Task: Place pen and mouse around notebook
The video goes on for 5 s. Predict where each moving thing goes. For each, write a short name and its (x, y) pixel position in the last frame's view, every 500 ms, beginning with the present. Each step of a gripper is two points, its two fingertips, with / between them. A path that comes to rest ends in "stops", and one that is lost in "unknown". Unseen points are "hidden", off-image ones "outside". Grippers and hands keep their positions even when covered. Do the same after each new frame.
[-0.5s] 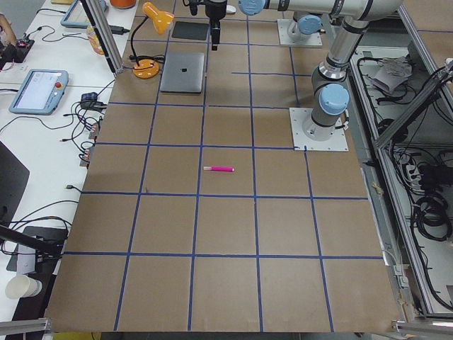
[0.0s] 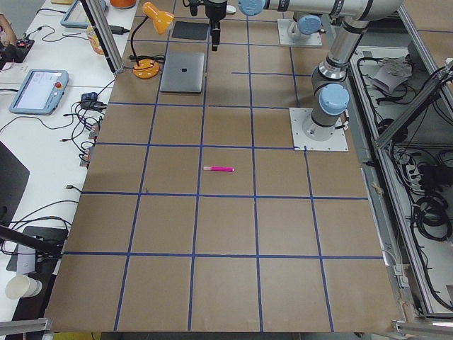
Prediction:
pink pen: (219, 169) (219, 169) (219, 169) (219, 169) (219, 169) (219, 168) (219, 168) (217, 147) (215, 119) (215, 97) (220, 88)
right gripper: (214, 50)/(214, 46) (211, 66)/(211, 61) (209, 83)/(209, 78) (208, 117)/(209, 111) (208, 151)/(209, 144) (209, 172)/(210, 165) (212, 170)/(212, 166) (212, 150)/(212, 146) (211, 123)/(210, 119) (213, 101)/(211, 98) (219, 92)/(216, 90)

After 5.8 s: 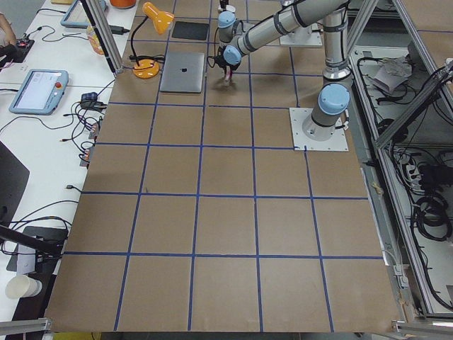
white computer mouse: (226, 8) hidden hidden hidden hidden (186, 25) stops
right gripper: (229, 76)/(226, 76) (226, 70)/(221, 67) (222, 64)/(217, 59) (218, 61)/(215, 56) (214, 57)/(213, 52) (210, 54)/(211, 49) stops
left gripper: (223, 11)/(223, 7) outside outside outside outside (184, 28)/(184, 23) (183, 30)/(184, 25) (187, 23)/(187, 18) (190, 17)/(190, 12) stops

